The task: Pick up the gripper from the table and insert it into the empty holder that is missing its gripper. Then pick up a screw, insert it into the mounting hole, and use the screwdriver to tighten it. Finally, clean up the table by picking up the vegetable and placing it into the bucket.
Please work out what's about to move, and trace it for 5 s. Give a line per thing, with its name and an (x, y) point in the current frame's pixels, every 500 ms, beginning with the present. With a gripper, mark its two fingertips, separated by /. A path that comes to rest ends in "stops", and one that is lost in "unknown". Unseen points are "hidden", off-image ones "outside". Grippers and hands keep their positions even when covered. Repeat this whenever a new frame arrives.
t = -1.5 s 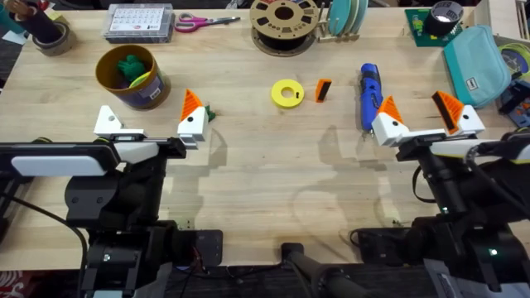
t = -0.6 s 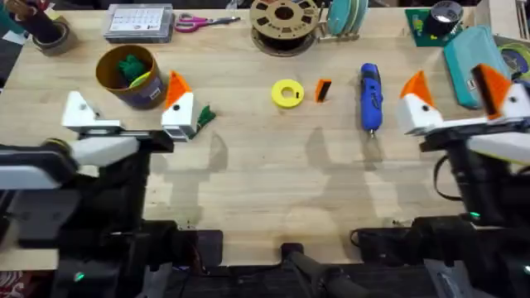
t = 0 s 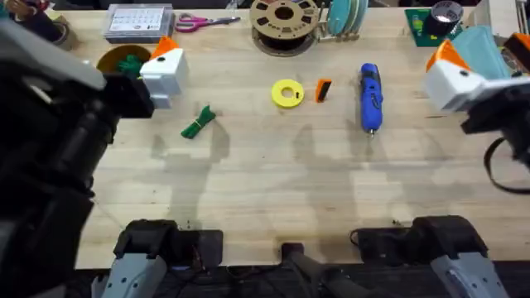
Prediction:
left gripper: (164, 36)/(40, 55) (177, 63)/(80, 67) (190, 90)/(120, 79) (207, 117)/(157, 94) (218, 133)/(172, 107) (217, 135)/(180, 113) (203, 127)/(191, 116) (204, 113)/(174, 99) (206, 99)/(156, 82) (195, 68)/(116, 57) (179, 48)/(75, 46)
right gripper: (446, 39)/(514, 35) (431, 52)/(499, 49) (416, 65)/(484, 64) (407, 73)/(475, 73) (407, 73)/(475, 73) (407, 73)/(475, 73) (407, 73)/(475, 73) (405, 84)/(473, 84) (403, 94)/(471, 94) (399, 126)/(469, 125) (399, 137)/(468, 135)

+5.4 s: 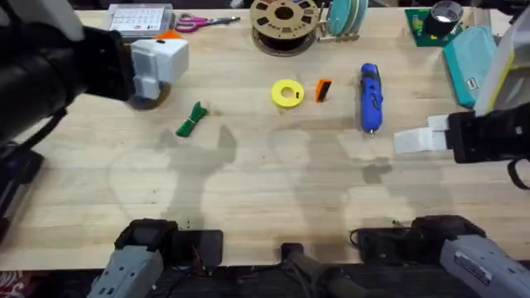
left gripper: (171, 30)/(54, 30) (188, 34)/(65, 18) (225, 80)/(128, 61) (251, 119)/(166, 78) (268, 154)/(199, 99) (272, 172)/(215, 114) (273, 175)/(218, 117) stops
right gripper: (398, 142)/(468, 139) (398, 142)/(468, 139) (398, 142)/(468, 139) (398, 142)/(468, 139) (398, 142)/(468, 139) (398, 142)/(468, 139) (398, 142)/(468, 139) (398, 142)/(468, 139) (395, 134)/(462, 132) (376, 94)/(430, 97) (338, 74)/(384, 72)

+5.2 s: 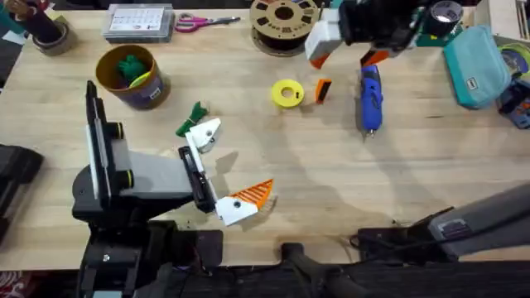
orange gripper finger: (323, 90) (323, 90) (323, 90) (323, 91) (325, 92) (332, 66) (327, 38) (288, 63) (277, 87) (275, 104) (270, 114)
right gripper: (318, 70)/(362, 65) (311, 77)/(351, 74) (307, 87)/(344, 84) (315, 88)/(334, 87) (324, 90)/(330, 90) (330, 64)/(336, 67) (325, 35)/(330, 43) (288, 58)/(292, 67) (281, 84)/(284, 92) (281, 101)/(283, 108) (276, 110)/(279, 116)

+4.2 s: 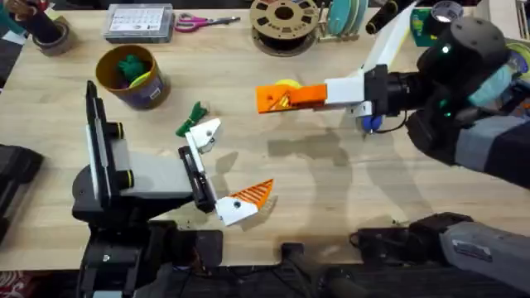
orange gripper finger: (277, 99) (273, 108) (269, 117) (263, 128) (252, 141) (243, 145) (237, 145) (235, 143) stops
right gripper: (283, 96)/(286, 103) (279, 105)/(282, 111) (274, 113)/(277, 120) (269, 122)/(272, 129) (259, 134)/(263, 140) (251, 138)/(255, 144) (245, 137)/(249, 144) (243, 136)/(247, 143) (242, 137)/(246, 144) (240, 136)/(244, 143) (238, 135)/(243, 142)

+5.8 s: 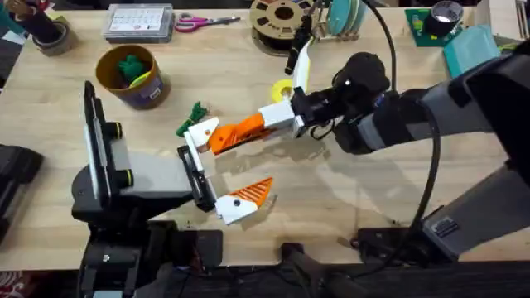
left gripper: (272, 177)/(218, 118) (272, 177)/(218, 118) (272, 175)/(217, 117) (272, 177)/(234, 124) (272, 178)/(250, 131) stops
right gripper: (233, 131)/(238, 139) (228, 128)/(234, 137) (220, 124)/(227, 135) (219, 123)/(228, 137) (219, 121)/(229, 138) (222, 112)/(233, 136) (253, 89)/(259, 116) (293, 83)/(306, 105) (308, 90)/(331, 102) (324, 96)/(357, 100) (327, 99)/(365, 96)

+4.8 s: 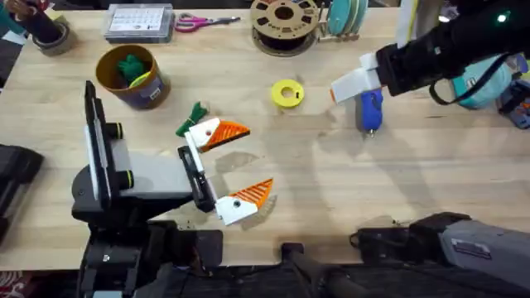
small black screw: (297, 94) (297, 94) (297, 94) (297, 94) (297, 94) (297, 94) (297, 94) (297, 94) (297, 94) (298, 90) (299, 83)
right gripper: (333, 100)/(372, 99) (317, 98)/(354, 92) (303, 96)/(336, 85) (292, 98)/(320, 84) (285, 101)/(311, 86) (286, 101)/(307, 89) (291, 99)/(303, 94) (296, 97)/(300, 95) (296, 97)/(300, 95) (296, 91)/(301, 89) (297, 82)/(302, 81)

